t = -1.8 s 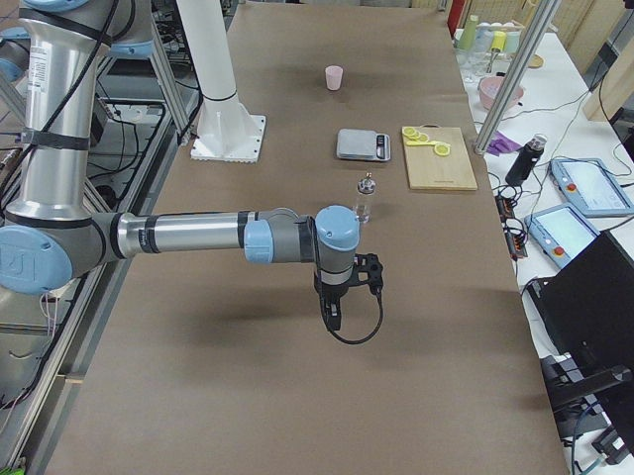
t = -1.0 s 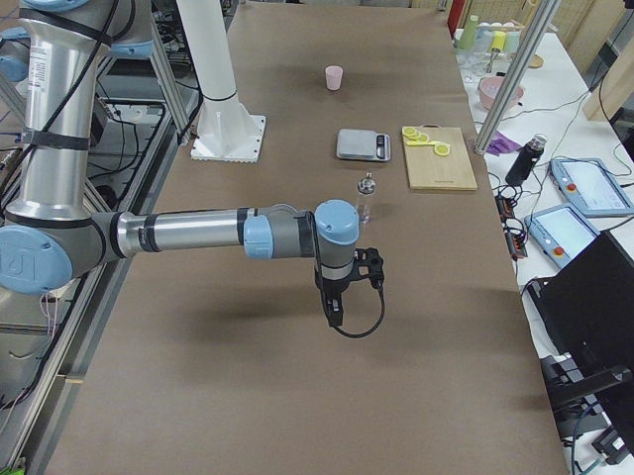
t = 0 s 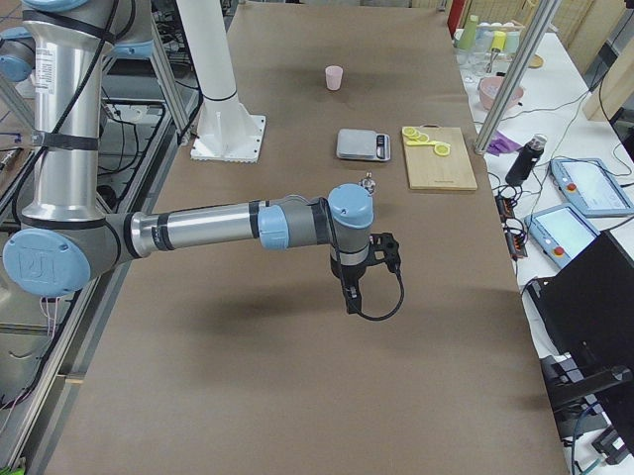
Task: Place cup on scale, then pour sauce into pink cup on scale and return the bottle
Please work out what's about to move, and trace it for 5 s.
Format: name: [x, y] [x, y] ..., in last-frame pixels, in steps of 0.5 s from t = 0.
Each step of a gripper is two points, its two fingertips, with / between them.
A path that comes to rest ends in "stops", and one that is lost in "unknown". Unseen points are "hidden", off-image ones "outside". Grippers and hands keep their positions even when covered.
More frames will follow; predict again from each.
robot's left gripper: outside outside outside [378, 4]/[371, 9] [366, 33]/[362, 40] [353, 52]/[348, 59] [345, 62]/[340, 68] [339, 67]/[335, 72] stops

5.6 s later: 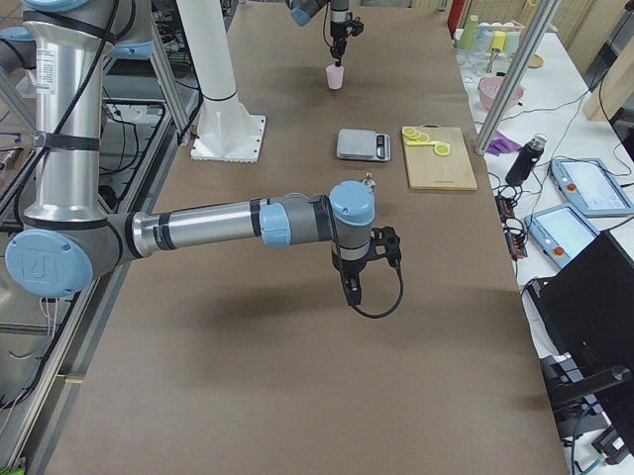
pink plastic cup: [335, 76] [343, 81] [352, 85] [358, 94] [361, 106] [363, 119] [365, 126] [365, 127] [365, 129] stops
robot's left gripper: [337, 69]/[337, 69] [343, 71]/[343, 71] [352, 74]/[352, 74] [359, 84]/[359, 84] [360, 101]/[360, 101] [361, 111]/[362, 112] [366, 118]/[366, 119] [366, 120]/[366, 120] [365, 120]/[365, 120] stops

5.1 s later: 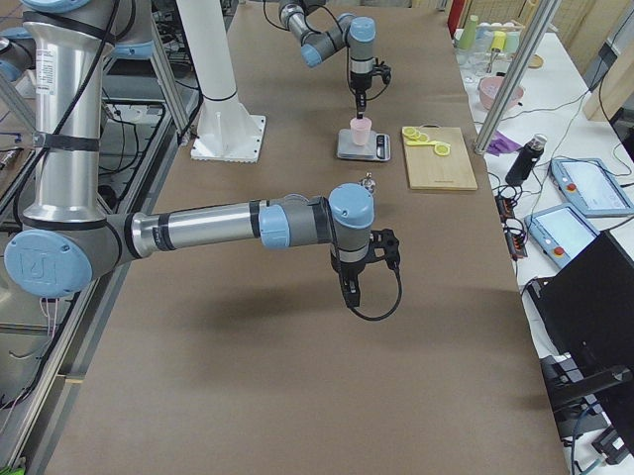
robot's left gripper: [360, 120]/[360, 121] [360, 121]/[360, 121] [359, 116]/[361, 123] [358, 101]/[359, 112] [370, 63]/[367, 75] [385, 20]/[379, 31] outside/[374, 2] outside stops
robot's right gripper: [344, 270]/[350, 302] [344, 270]/[350, 302] [344, 270]/[350, 302] [347, 268]/[354, 300] [351, 256]/[363, 287] [351, 240]/[366, 268] [350, 221]/[364, 248] [346, 203]/[359, 229] [341, 194]/[358, 215] [345, 211]/[366, 230] [352, 218]/[374, 234]

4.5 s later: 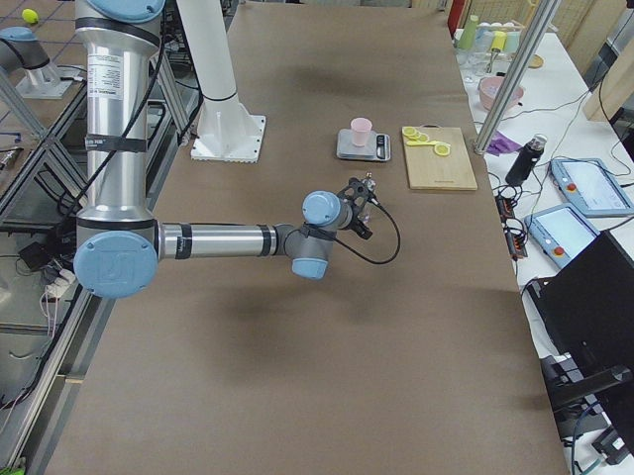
clear glass sauce bottle: [365, 200] [365, 200] [365, 200] [365, 200] [365, 200] [365, 200] [365, 200] [365, 200] [370, 194] [377, 187] [384, 180]
robot's right gripper: [345, 212]/[366, 230] [352, 218]/[374, 234] [347, 213]/[370, 227] [349, 208]/[372, 221] [350, 206]/[373, 219] [350, 203]/[372, 215] [351, 201]/[373, 213] [354, 202]/[370, 210] [356, 197]/[372, 206] [365, 196]/[380, 205] [371, 186]/[386, 196]

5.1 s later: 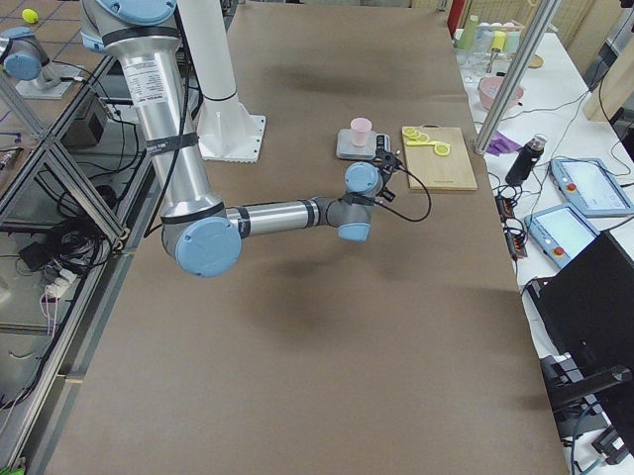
clear glass sauce bottle: [384, 179] [384, 177] [381, 174] [374, 168] [367, 163] [361, 161] [357, 157] [354, 153] [352, 148] [351, 145] [351, 142]
robot's right gripper: [371, 184]/[386, 194] [374, 179]/[389, 189] [373, 180]/[389, 187] [366, 173]/[381, 176] [360, 171]/[375, 173] [355, 168]/[371, 168] [351, 166]/[366, 164] [349, 162]/[364, 159] [346, 156]/[362, 152] [344, 153]/[360, 149] [347, 150]/[362, 145]

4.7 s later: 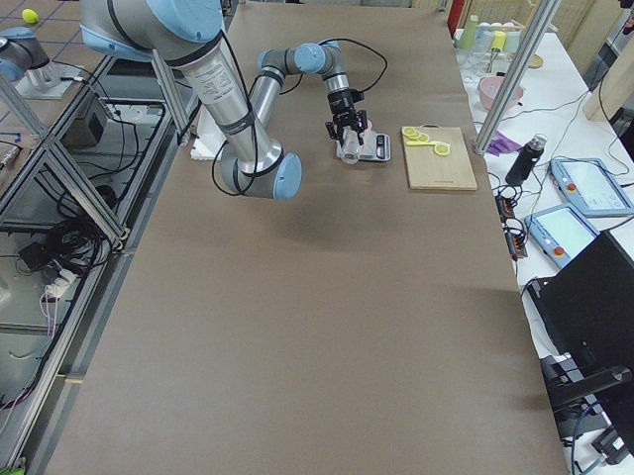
clear glass sauce bottle: [351, 143] [351, 141] [351, 138] [351, 136] [351, 135] [351, 135] [352, 134] [353, 134] [354, 137] [356, 145] [362, 155]
robot's right gripper: [345, 152]/[361, 148] [346, 150]/[362, 145] [346, 146]/[362, 141] [345, 147]/[362, 141] [345, 145]/[362, 139] [345, 144]/[362, 138] [346, 143]/[362, 137] [348, 142]/[364, 136] [348, 145]/[364, 139] [352, 149]/[367, 145] [361, 160]/[376, 159]

